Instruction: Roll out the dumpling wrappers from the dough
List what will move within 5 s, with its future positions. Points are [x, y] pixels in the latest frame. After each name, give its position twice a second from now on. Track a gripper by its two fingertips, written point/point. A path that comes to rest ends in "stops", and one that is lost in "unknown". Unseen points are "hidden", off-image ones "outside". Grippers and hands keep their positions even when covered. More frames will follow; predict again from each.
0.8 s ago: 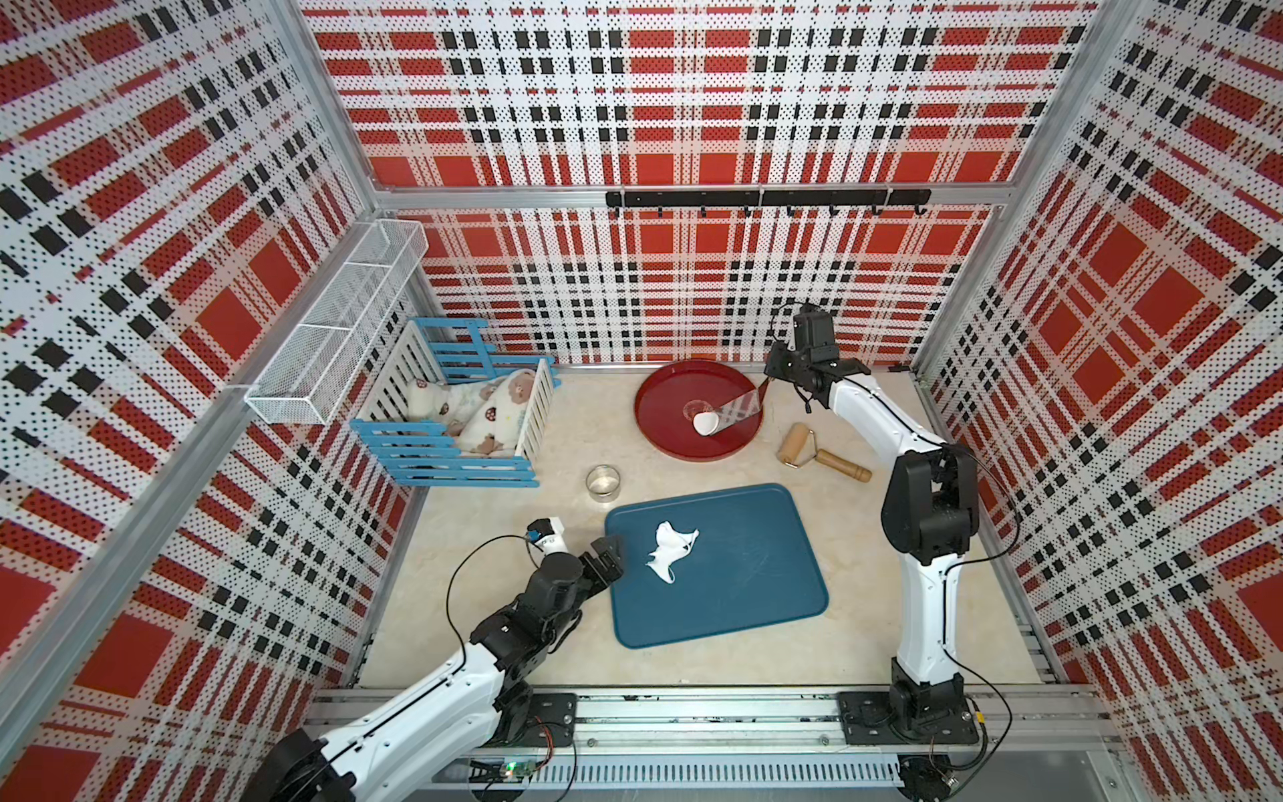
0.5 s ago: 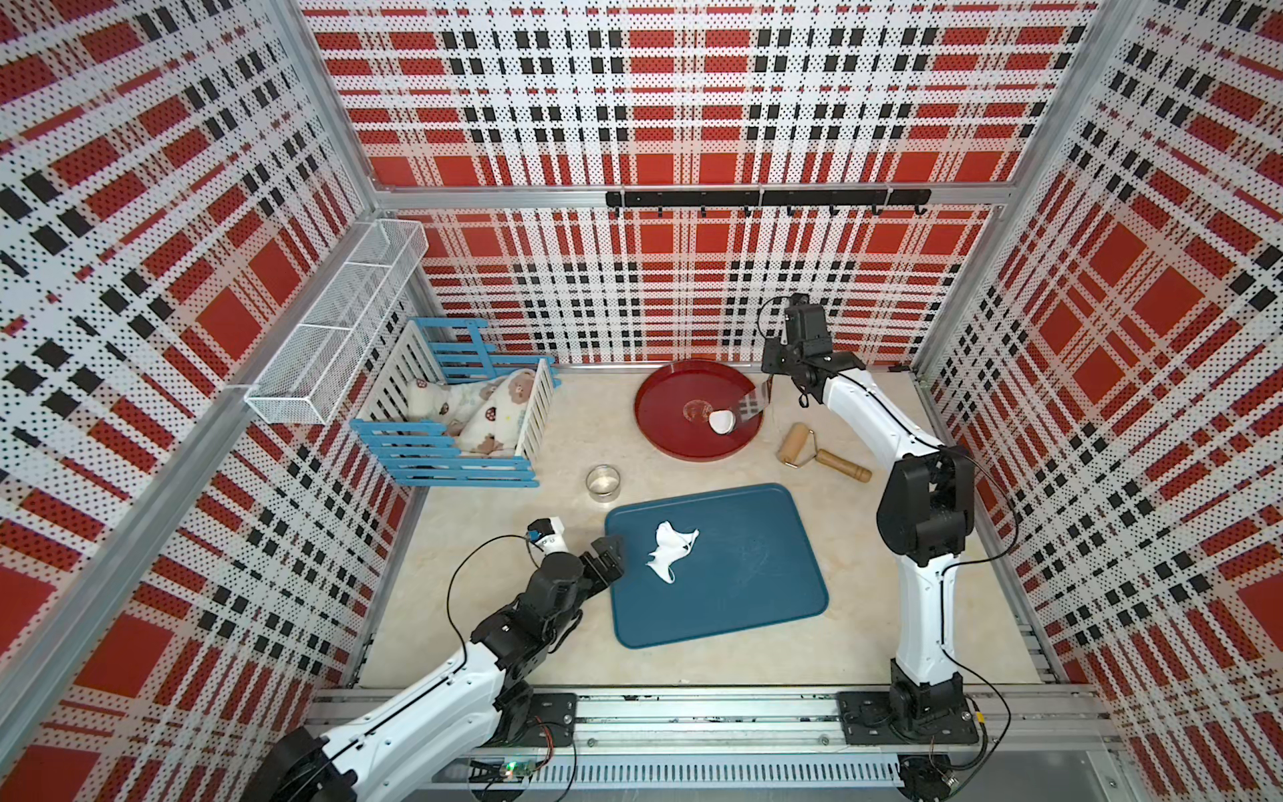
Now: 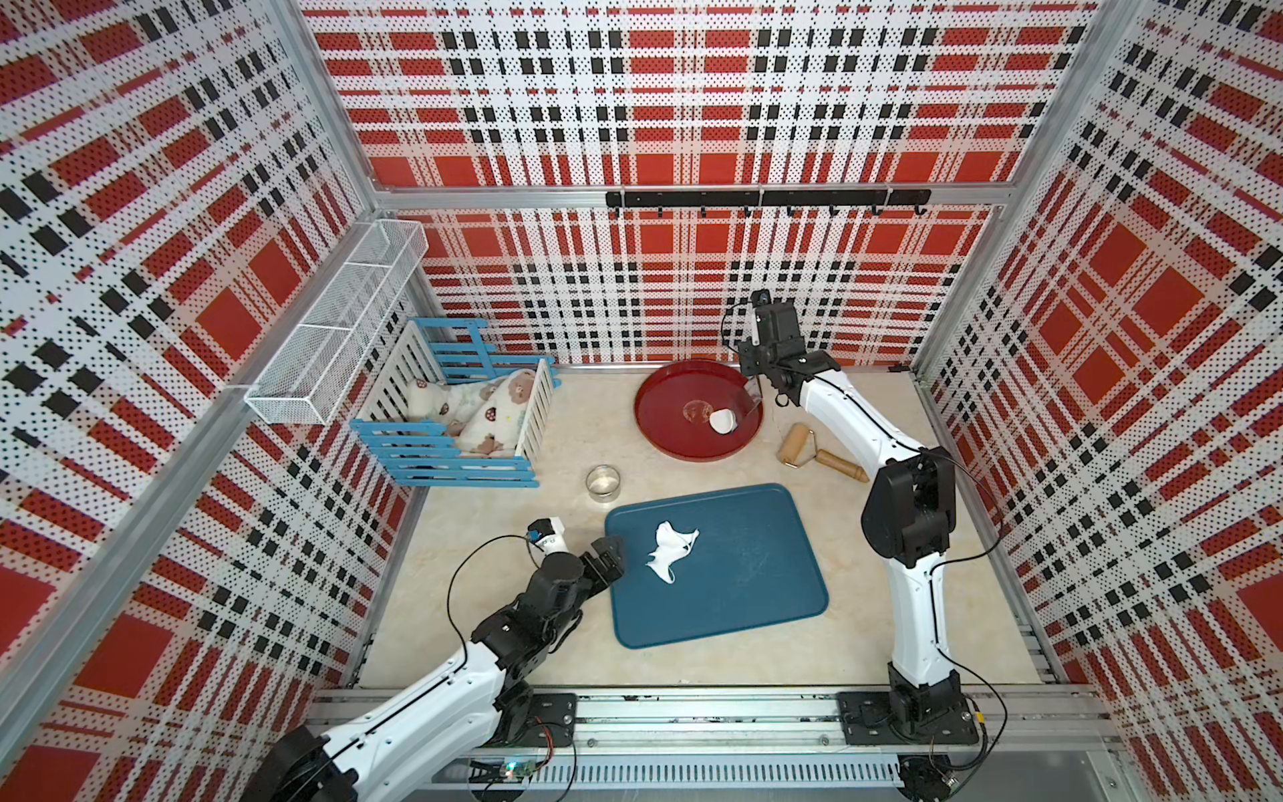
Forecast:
metal spatula with wooden handle: [750, 389] [736, 389] [736, 389] [742, 385] [756, 390] [735, 444] [721, 459] [716, 468] stops
robot's left gripper: [583, 561]/[620, 539] [584, 560]/[620, 538] [584, 560]/[620, 538] [583, 553]/[620, 532] [581, 540]/[619, 520] [579, 537]/[616, 517] [579, 538]/[616, 517] [580, 537]/[616, 516] [579, 535]/[616, 516] [556, 502]/[600, 488] [524, 487]/[575, 474]
robot's right gripper: [753, 345]/[760, 344] [730, 345]/[737, 342] [725, 348]/[731, 344] [734, 332]/[740, 328] [803, 337]/[810, 338] [766, 394]/[771, 395] [751, 419]/[756, 421] [747, 426]/[758, 431] [778, 441]/[799, 451] [842, 424]/[879, 436] [891, 438]/[939, 455]

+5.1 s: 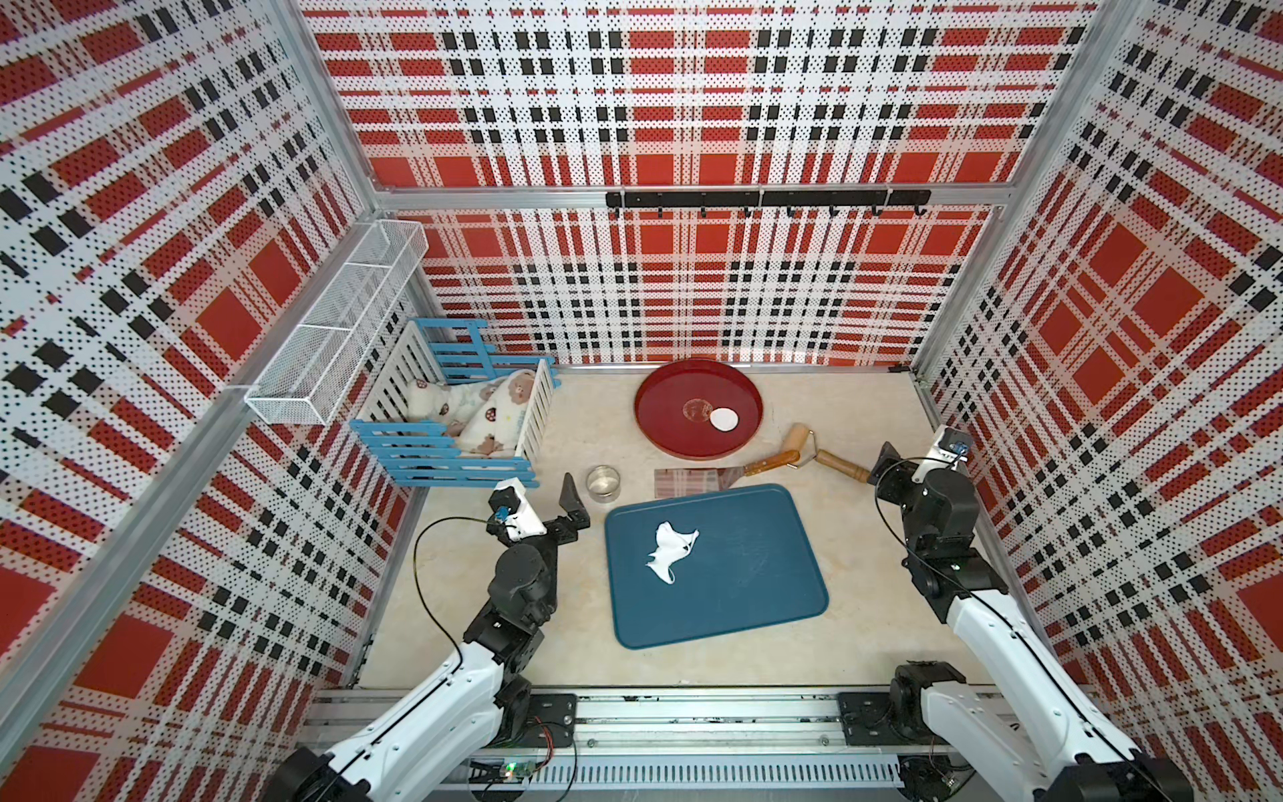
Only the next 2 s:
robot's left gripper: [515, 490]/[568, 476] [473, 492]/[526, 475] [498, 480]/[549, 472] [493, 472]/[543, 463] [493, 472]/[543, 462]
robot's right gripper: [888, 445]/[936, 461] [864, 461]/[911, 470] [855, 462]/[902, 467] [841, 469]/[885, 471] [844, 465]/[889, 468]

